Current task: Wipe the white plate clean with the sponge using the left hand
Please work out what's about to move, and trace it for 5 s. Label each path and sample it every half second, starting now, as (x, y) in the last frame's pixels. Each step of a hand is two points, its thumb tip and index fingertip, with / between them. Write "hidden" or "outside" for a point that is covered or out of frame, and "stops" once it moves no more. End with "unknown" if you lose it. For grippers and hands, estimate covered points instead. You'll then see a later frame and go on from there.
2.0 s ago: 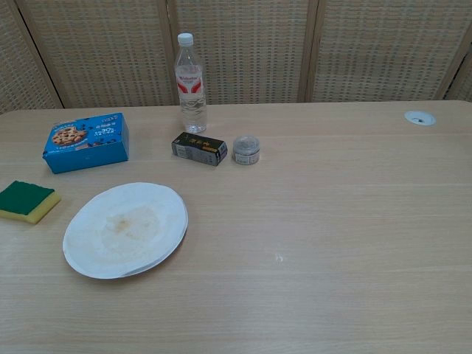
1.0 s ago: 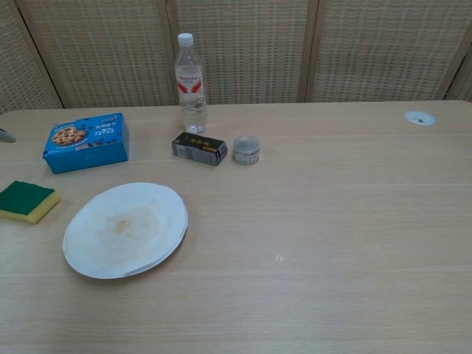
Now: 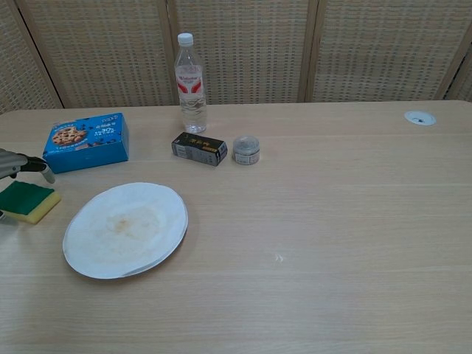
green and yellow sponge: (27, 202) (26, 203) (24, 198) (68, 182) (111, 195) (123, 216) (126, 220) (120, 192) (107, 206) (113, 226) (119, 215)
white plate: (125, 230) (125, 230) (125, 230) (125, 230) (125, 230) (125, 231) (126, 231) (130, 229) (130, 227) (133, 224) (139, 222)
five-fingered robot hand: (4, 218)/(52, 182) (6, 217)/(45, 188) (17, 213)/(40, 182) (66, 198)/(79, 160) (115, 210)/(122, 167) (129, 230)/(134, 192) (134, 233)/(137, 198) (124, 207)/(131, 167) (105, 224)/(124, 188) (108, 241)/(133, 210) (114, 232)/(136, 199)

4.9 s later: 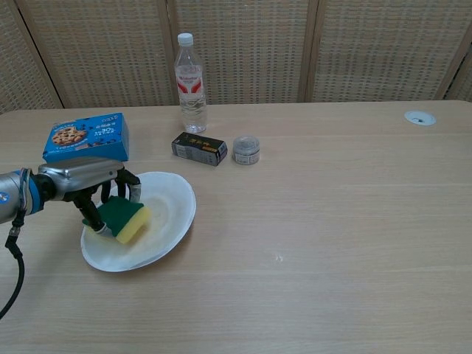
green and yellow sponge: (117, 219) (125, 204) (138, 220) (143, 205) (155, 202) (158, 214) (159, 222) (143, 200) (139, 215) (148, 214) (158, 209)
white plate: (138, 222) (140, 223) (140, 223) (144, 220) (145, 219) (145, 220) (145, 221) (148, 221) (149, 219) (160, 223) (162, 223)
five-fingered robot hand: (111, 236)/(134, 203) (120, 221)/(142, 188) (134, 236)/(158, 205) (139, 222)/(159, 189) (151, 219)/(171, 186) (155, 229)/(174, 198) (157, 236)/(176, 206) (143, 215)/(157, 182) (140, 230)/(156, 198) (149, 229)/(164, 196) (161, 224)/(172, 190)

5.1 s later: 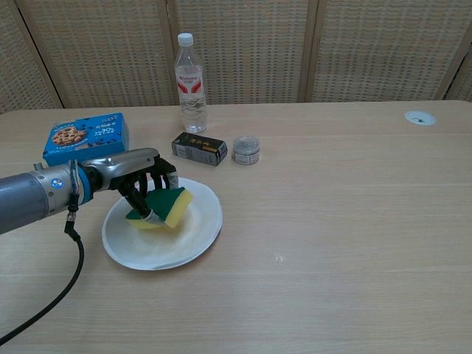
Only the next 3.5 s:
green and yellow sponge: (160, 209) (160, 220) (177, 201) (182, 220) (163, 190) (83, 167) (41, 187) (60, 182)
five-fingered robot hand: (163, 223)/(174, 190) (163, 235)/(174, 201) (181, 217)/(191, 181) (185, 235)/(196, 200) (167, 206)/(177, 169) (85, 184)/(96, 146) (24, 196)/(37, 144) (16, 182)/(32, 105)

